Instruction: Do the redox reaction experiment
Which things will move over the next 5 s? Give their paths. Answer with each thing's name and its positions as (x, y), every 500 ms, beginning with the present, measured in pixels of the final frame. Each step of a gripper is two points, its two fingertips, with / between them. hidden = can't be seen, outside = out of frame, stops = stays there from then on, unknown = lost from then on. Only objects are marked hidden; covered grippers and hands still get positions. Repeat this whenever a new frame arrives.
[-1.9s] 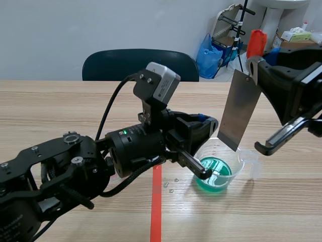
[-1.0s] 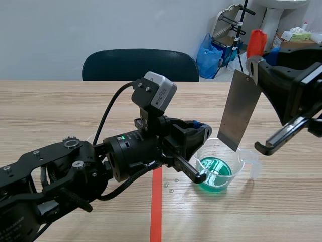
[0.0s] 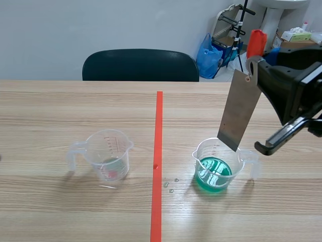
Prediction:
metal scraper with red handle: (242, 92) (242, 92) (242, 92) (242, 92) (242, 92) (242, 92) (242, 92) (242, 92) (242, 92) (240, 89) (237, 83)

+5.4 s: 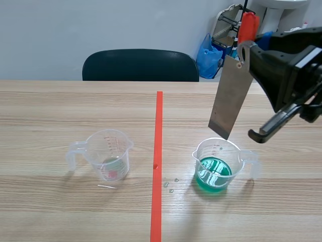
metal scraper with red handle: (234, 78) (187, 62) (143, 60) (110, 68) (90, 74) (90, 87) (87, 94) stops
robot's right gripper: (245, 42)/(246, 41) (190, 18)/(192, 17) (138, 15)/(139, 14) (106, 30)/(107, 29) (84, 37)/(85, 36) (84, 51)/(85, 50) (78, 62)/(79, 62) stops

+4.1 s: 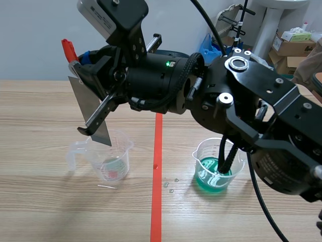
metal scraper with red handle: (86, 95) (86, 95) (86, 95) (86, 95) (86, 95) (86, 95) (90, 100) (100, 117) (101, 127) (101, 132) (96, 145)
robot's right gripper: (77, 62)/(78, 61) (77, 62)/(78, 61) (77, 62)/(78, 61) (77, 62)/(78, 61) (77, 62)/(78, 61) (78, 62)/(79, 61) (79, 64)/(80, 63) (98, 94)/(98, 93) (93, 105)/(94, 104) (95, 111)/(96, 110) (87, 125)/(103, 98)

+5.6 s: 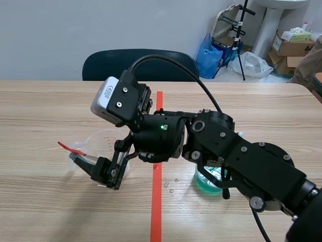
robot's right gripper: (76, 150)/(100, 101) (77, 150)/(101, 102) (77, 150)/(101, 102) (77, 150)/(101, 102) (77, 150)/(101, 102) (77, 150)/(101, 102) (77, 150)/(101, 102) (77, 150)/(101, 102) (77, 150)/(101, 102) (75, 174)/(101, 121) (99, 155)/(134, 98)

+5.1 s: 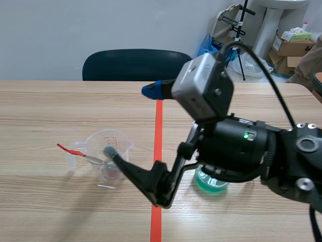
robot's left gripper: outside outside outside outside outside/(12, 188) outside/(18, 184) outside/(18, 184) outside/(18, 185) outside/(26, 187) stops
robot's right gripper: (117, 143)/(151, 89) (182, 108)/(221, 65) (205, 103)/(250, 63) (215, 113)/(263, 77) stops

